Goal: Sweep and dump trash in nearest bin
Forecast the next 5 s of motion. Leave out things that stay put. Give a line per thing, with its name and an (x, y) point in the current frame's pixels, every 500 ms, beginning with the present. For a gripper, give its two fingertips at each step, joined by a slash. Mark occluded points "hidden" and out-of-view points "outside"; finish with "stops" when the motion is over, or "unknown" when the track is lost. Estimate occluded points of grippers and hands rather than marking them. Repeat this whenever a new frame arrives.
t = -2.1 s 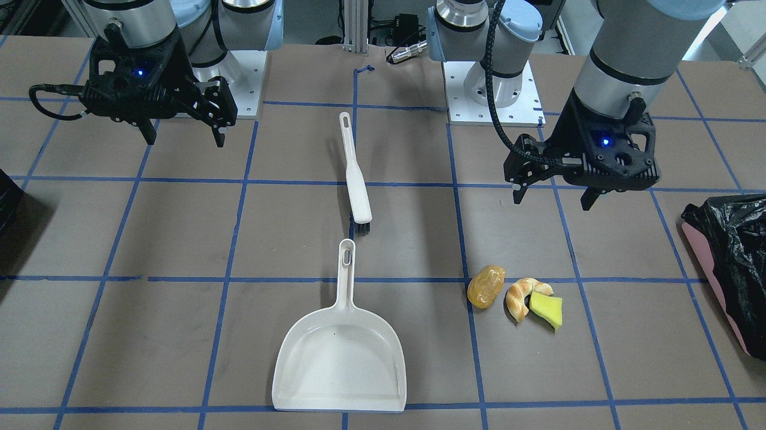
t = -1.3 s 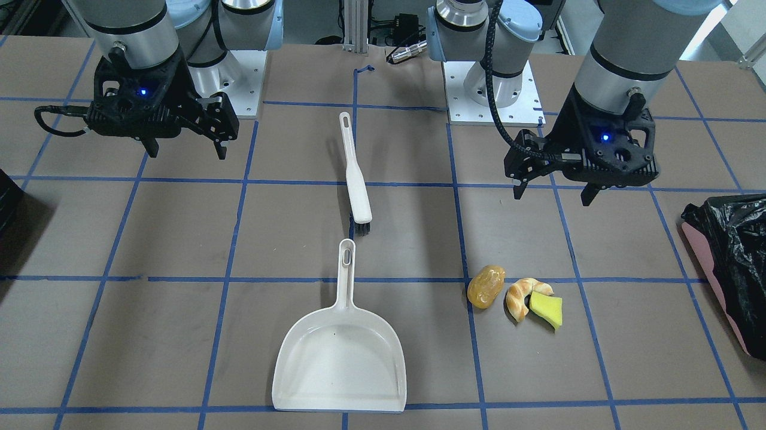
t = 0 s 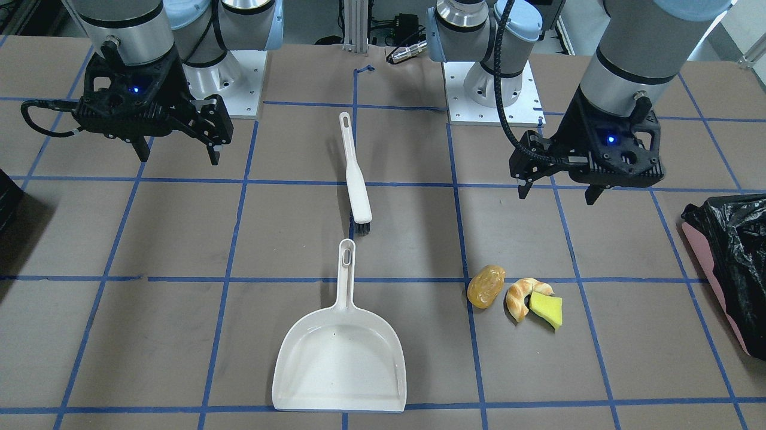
white dustpan: (341, 350) (341, 350) (341, 350) (341, 350) (341, 350) (341, 350) (338, 350) (331, 351) (324, 351) (389, 363) (464, 377)
robot's left gripper: (583, 202)/(522, 197) (591, 232)/(530, 228) (570, 298)/(507, 292) (473, 325)/(413, 317) (405, 317)/(353, 307) (374, 298)/(327, 286) (366, 284)/(323, 272) (360, 278)/(332, 271) (355, 275)/(339, 271) (368, 291)/(350, 286) (493, 318)/(473, 309)
robot's right gripper: (214, 161)/(149, 157) (221, 159)/(158, 156) (277, 154)/(220, 156) (334, 144)/(285, 151) (354, 147)/(312, 155) (361, 155)/(321, 164) (372, 167)/(336, 174) (360, 162)/(329, 168) (361, 154)/(334, 158) (356, 153)/(343, 155) (355, 154)/(344, 155)

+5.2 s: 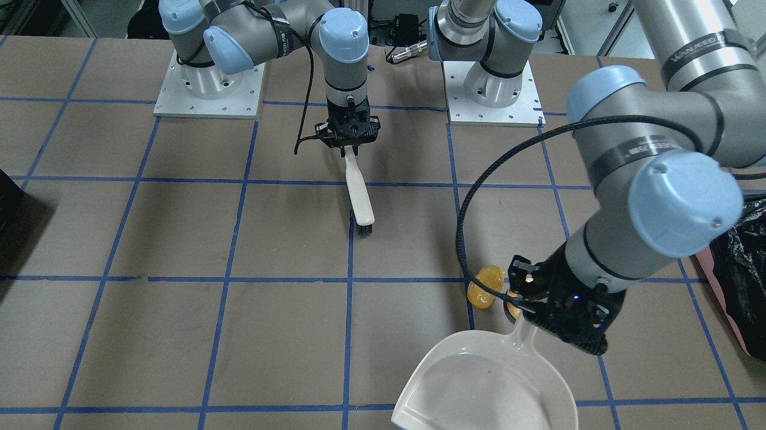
white hand brush: (357, 179) (358, 184) (366, 199) (378, 220) (396, 236) (424, 245) (445, 251) (466, 259) (486, 271) (506, 283) (533, 285)
white dustpan: (491, 382) (576, 341) (614, 322) (619, 316) (620, 310) (614, 301) (611, 300) stops
golden-brown potato: (486, 287) (486, 287) (486, 287) (486, 287) (486, 287) (486, 287) (487, 287) (492, 289) (510, 296) (528, 304) (556, 311)
curved croissant: (523, 296) (523, 296) (523, 296) (523, 296) (523, 296) (523, 296) (523, 296) (526, 297) (539, 299) (552, 301) (576, 303)
yellow sponge piece: hidden hidden hidden hidden (547, 309) (547, 309) (547, 309) (550, 309) (561, 309) (573, 308) (597, 306)
robot's left gripper: (539, 313)/(520, 302) (651, 288)/(635, 273) (723, 291)/(712, 274) (718, 309)/(712, 292) (703, 316)/(699, 299) (693, 306)/(690, 290) (684, 301)/(680, 286) stops
robot's right gripper: (354, 154)/(344, 156) (357, 152)/(345, 153) (357, 156)/(345, 156) (364, 173)/(352, 172) (407, 195)/(395, 194) (433, 203)/(421, 201) (459, 213)/(448, 211) (478, 221)/(467, 219) (498, 234)/(486, 232) (513, 244)/(501, 242) (538, 246)/(526, 245)

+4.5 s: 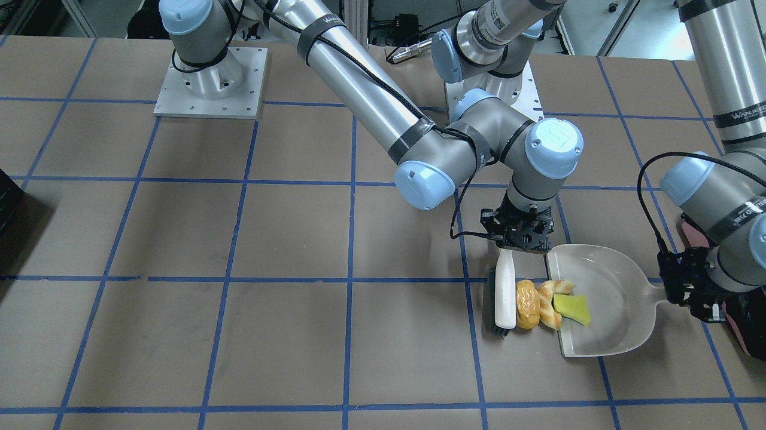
white hand brush: (505, 283) (532, 285) (555, 287) (571, 288) (589, 283) (592, 277) (581, 271) (552, 268) (494, 259) (427, 246) (370, 232)
white dustpan: (608, 300) (608, 301) (608, 301) (608, 302) (607, 302) (606, 303) (606, 303) (606, 305) (638, 304) (682, 302) (718, 300)
golden-brown potato: (527, 303) (554, 310) (578, 317) (591, 320) (602, 322) (600, 322) (586, 320) (583, 320) (624, 317) (681, 312) (726, 308)
curved croissant: (551, 301) (575, 303) (595, 304) (602, 301) (606, 304) (606, 302) (602, 298) (599, 297) (630, 291) (674, 284) (709, 278)
yellow sponge piece: (572, 308) (596, 306) (615, 303) (619, 300) (621, 298) (621, 298) (618, 298) (618, 301) (653, 296) (701, 287) (740, 279)
robot's left gripper: (681, 303)/(677, 287) (681, 303)/(677, 287) (680, 303)/(676, 287) (680, 304)/(676, 288) (680, 304)/(676, 288) (679, 305)/(674, 289) (678, 305)/(673, 289) (678, 306)/(673, 291) (688, 310)/(682, 294) (734, 295)/(723, 279) outside
robot's right gripper: (512, 244)/(500, 242) (537, 246)/(524, 245) (561, 246)/(548, 245) (575, 246)/(562, 246) (597, 237)/(583, 238) (593, 230)/(580, 230) (582, 225)/(568, 225) (559, 216)/(545, 216) (512, 227)/(497, 227) (433, 224)/(419, 224) (366, 181)/(353, 181)

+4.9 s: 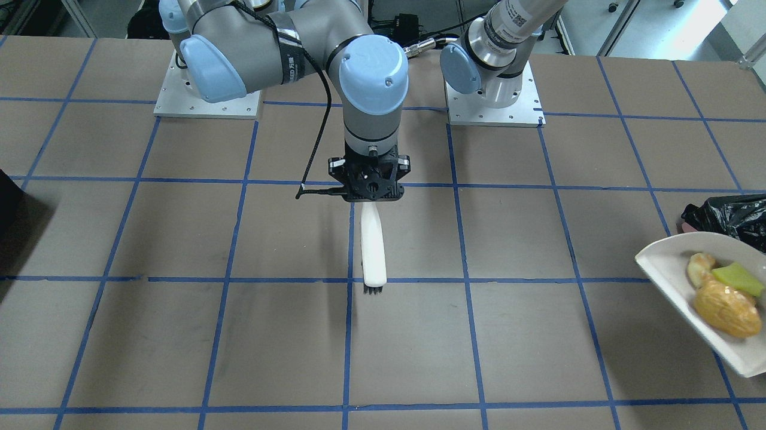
white hand brush: (372, 237) (364, 212) (355, 189) stops
white dustpan: (718, 300) hidden hidden hidden hidden hidden hidden hidden (762, 290) (699, 331) (604, 354)
yellow sponge piece: (740, 279) hidden hidden hidden hidden hidden (761, 272) hidden hidden hidden hidden
robot's left gripper: outside outside outside outside outside outside outside outside outside outside (633, 291)/(610, 281)
robot's right gripper: (376, 191)/(362, 191) (348, 159)/(336, 158) (360, 157)/(349, 157) (355, 159)/(344, 159) (352, 161)/(341, 161) (353, 164)/(342, 164) (357, 166)/(338, 165) (369, 165)/(329, 165) (382, 169)/(337, 172) (338, 198)/(282, 204) (211, 228)/(143, 228)

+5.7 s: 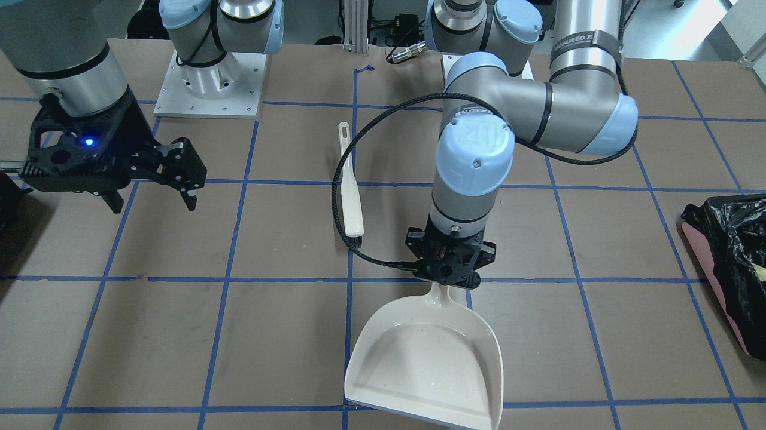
white dustpan: (427, 351) (401, 345) (374, 338) (348, 331) (343, 333) (341, 335) (340, 337) stops
robot's left gripper: (454, 269)/(436, 266) (405, 265)/(388, 262) (380, 260)/(364, 258) (365, 258)/(349, 255) (363, 259)/(347, 257) (357, 263)/(341, 261) (356, 266)/(340, 264) (365, 264)/(330, 260) (395, 261)/(347, 257) (502, 274)/(450, 275) (582, 237)/(527, 235)
robot's right gripper: (189, 208)/(120, 209) (220, 196)/(154, 201) (216, 193)/(150, 197) (217, 191)/(151, 195) (215, 188)/(150, 191) (210, 187)/(144, 189) (209, 187)/(143, 190) stops

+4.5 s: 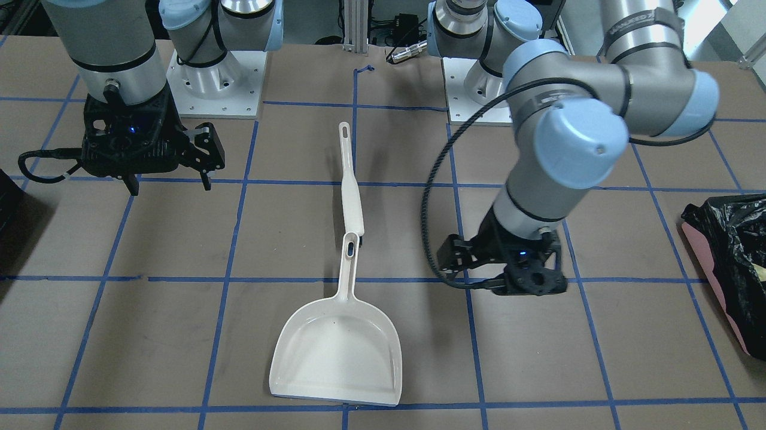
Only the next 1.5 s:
robot's left gripper: (497, 274)/(445, 275) (581, 239)/(526, 237) (586, 210)/(530, 209) (567, 212)/(512, 209)

